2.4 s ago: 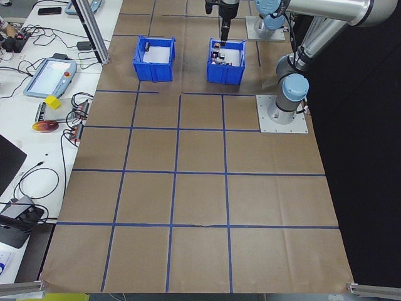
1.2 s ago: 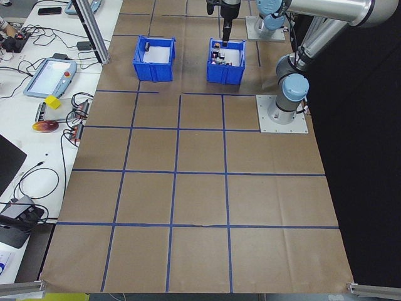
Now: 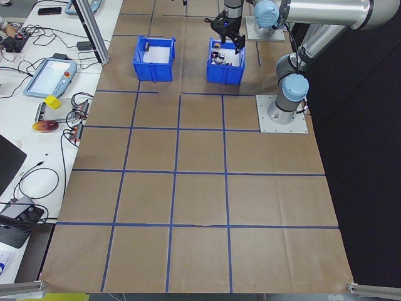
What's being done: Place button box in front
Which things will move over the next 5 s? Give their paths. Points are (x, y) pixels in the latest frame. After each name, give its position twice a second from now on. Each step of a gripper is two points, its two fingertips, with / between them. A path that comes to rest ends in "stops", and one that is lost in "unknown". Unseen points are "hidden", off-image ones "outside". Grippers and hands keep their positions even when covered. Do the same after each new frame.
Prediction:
blue bin with many buttons: (226, 61) (226, 61) (226, 61) (226, 61) (226, 61) (226, 61) (226, 61) (226, 61) (226, 61) (224, 59) (216, 49)
nearly empty blue bin: (155, 58) (155, 58) (155, 58) (155, 58) (155, 58) (155, 58) (152, 54) (149, 49) (148, 37) (152, 23) (169, 6)
left gripper: (172, 1)/(185, 5) (169, 15)/(183, 18) (166, 29)/(182, 31) (162, 43)/(180, 45) (162, 48)/(178, 49) (162, 54)/(176, 54) (163, 49)/(173, 49) (163, 42)/(168, 43) (163, 30)/(167, 30) (162, 20)/(166, 21) outside
right gripper: (223, 43)/(237, 53) (228, 46)/(244, 54) (233, 50)/(250, 54) (237, 53)/(256, 55) (236, 54)/(254, 56) (235, 56)/(252, 57) (233, 58)/(250, 59) (232, 59)/(248, 60) (234, 59)/(246, 60) (234, 56)/(242, 57) (231, 46)/(235, 46)

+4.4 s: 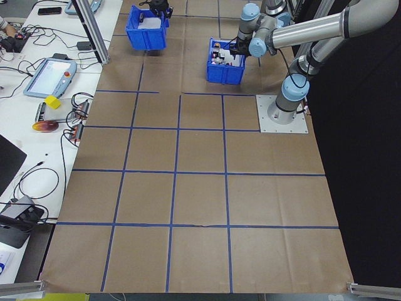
blue bin with many buttons: (226, 61) (218, 52) (200, 48) (180, 47) (164, 48) (157, 50) (155, 54) (154, 57) stops
nearly empty blue bin: (147, 28) (164, 11) (176, 4) (180, 3) (179, 2) (184, 2) (191, 2) (198, 1) (201, 10) (205, 18) (208, 27)
left gripper: (162, 20)/(166, 21) outside outside outside outside outside outside outside outside (220, 12)/(224, 12) (222, 19)/(226, 19)
right gripper: (235, 60)/(244, 60) (232, 49)/(237, 50) (215, 44)/(219, 45) (195, 44)/(199, 44) (178, 44)/(182, 45) (170, 44)/(175, 45) (167, 43)/(175, 46) (164, 43)/(174, 46) (176, 32)/(186, 38) (189, 22)/(199, 29) (199, 21)/(206, 28)

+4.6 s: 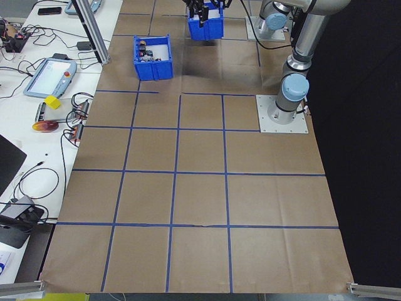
nearly empty blue bin: (206, 21) (209, 29) (212, 38) (214, 44) (215, 47) (217, 50) stops
left gripper: (220, 12)/(224, 12) (223, 21)/(227, 21) (227, 30)/(230, 30) (227, 35)/(233, 35) (224, 36)/(234, 37) (221, 37)/(236, 39) (213, 25)/(228, 28) (206, 14)/(219, 18) outside outside outside
right gripper: (192, 19)/(202, 27) (201, 22)/(208, 29) (211, 25)/(214, 31) (213, 26)/(214, 31) (210, 26)/(210, 31) stops

